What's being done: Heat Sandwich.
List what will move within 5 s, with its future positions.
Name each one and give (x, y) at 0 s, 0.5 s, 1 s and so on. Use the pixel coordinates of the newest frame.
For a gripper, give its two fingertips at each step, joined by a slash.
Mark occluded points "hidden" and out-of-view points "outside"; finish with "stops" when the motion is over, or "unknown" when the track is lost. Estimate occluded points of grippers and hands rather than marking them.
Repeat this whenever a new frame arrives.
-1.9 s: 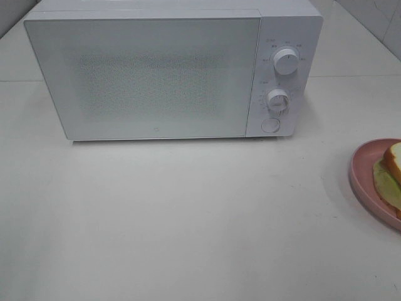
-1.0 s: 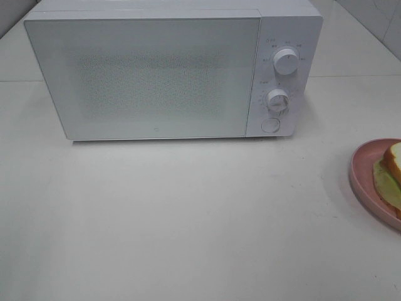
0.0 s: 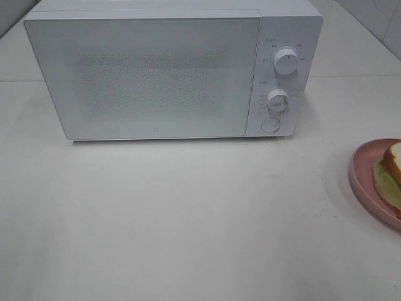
black robot gripper: outside outside (371, 67)/(386, 58) (339, 87)/(357, 73) (308, 127)/(316, 104) (280, 149)/(292, 123) (273, 160)/(285, 134) (285, 143)/(295, 121) (295, 138)/(302, 118) (303, 150)/(305, 130) (299, 144)/(299, 137)

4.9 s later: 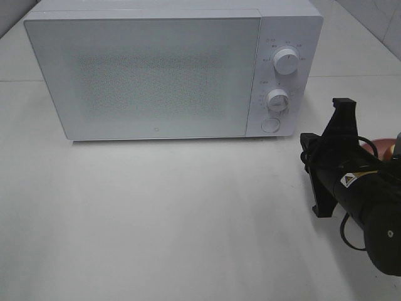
white microwave door: (149, 79) (149, 79) (149, 79) (149, 79) (149, 79) (146, 92) (122, 121) (100, 138) (91, 142) stops
black robot gripper: (303, 144)/(303, 137) (284, 144)/(284, 138) (277, 136)/(277, 131) (271, 128)/(271, 124) (268, 127)/(268, 124) (266, 127)/(266, 123) (265, 126)/(265, 122) (265, 126)/(265, 123) (265, 126)/(265, 123) (267, 129)/(267, 125) (275, 151)/(276, 147)

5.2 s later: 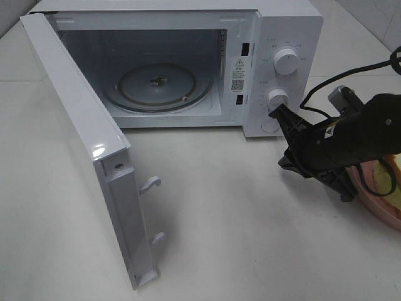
black robot gripper: (280, 164)/(282, 160) (292, 172)/(297, 169) (332, 194)/(348, 184) (330, 187)/(380, 162) (335, 187)/(386, 165) (340, 186)/(392, 169) (343, 188)/(394, 174) (333, 199)/(382, 187) (330, 199)/(375, 187) (342, 199)/(371, 189) (356, 198)/(367, 190)

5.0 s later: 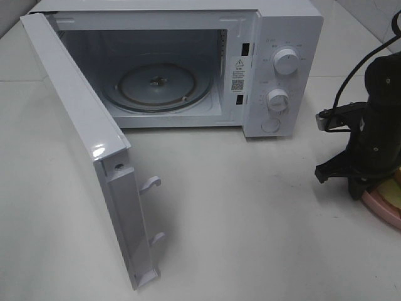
pink plate with sandwich: (399, 182) (400, 179) (400, 174) hidden hidden (390, 184) (361, 185) (320, 187) (285, 182) (261, 167) (252, 147)
black robot gripper: (356, 198)/(367, 190) (365, 201)/(374, 192) (375, 196)/(384, 187) (387, 209)/(395, 199) (383, 213)/(391, 204) (373, 223)/(380, 215) (356, 231)/(362, 222) (326, 235)/(331, 225) (300, 227)/(303, 217) (286, 208)/(288, 197) (285, 182)/(288, 172)

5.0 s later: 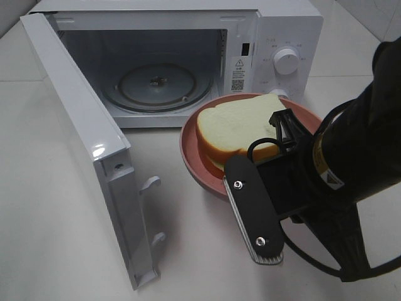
pink plate with sandwich: (252, 147) (243, 143) (241, 145) (229, 140) (208, 131) (184, 115) (163, 104) (152, 94) (151, 87) (152, 81) (152, 76)
black robot gripper: (285, 182)/(288, 172) (286, 172)/(288, 162) (294, 168)/(296, 158) (282, 164)/(284, 154) (257, 153)/(258, 143) (226, 136)/(228, 126) (200, 122)/(202, 114) (182, 110)/(184, 103) (173, 105)/(174, 97) (166, 99)/(168, 92) (161, 95)/(163, 88)

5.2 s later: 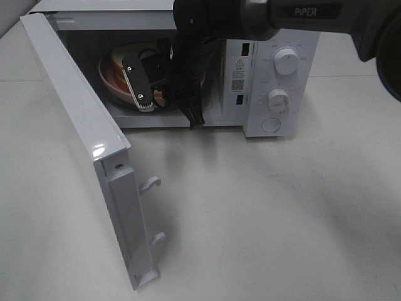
pink plate with sandwich: (151, 75) (152, 79) (153, 82) stops
black robot gripper: (160, 94)/(161, 87) (166, 101)/(167, 86) (172, 107)/(174, 85) (179, 115)/(182, 83) (193, 124)/(197, 82) (209, 130)/(212, 85) (227, 137)/(234, 93) (253, 151)/(265, 108) (289, 169)/(313, 123) (343, 184)/(369, 137) (385, 189)/(400, 147)

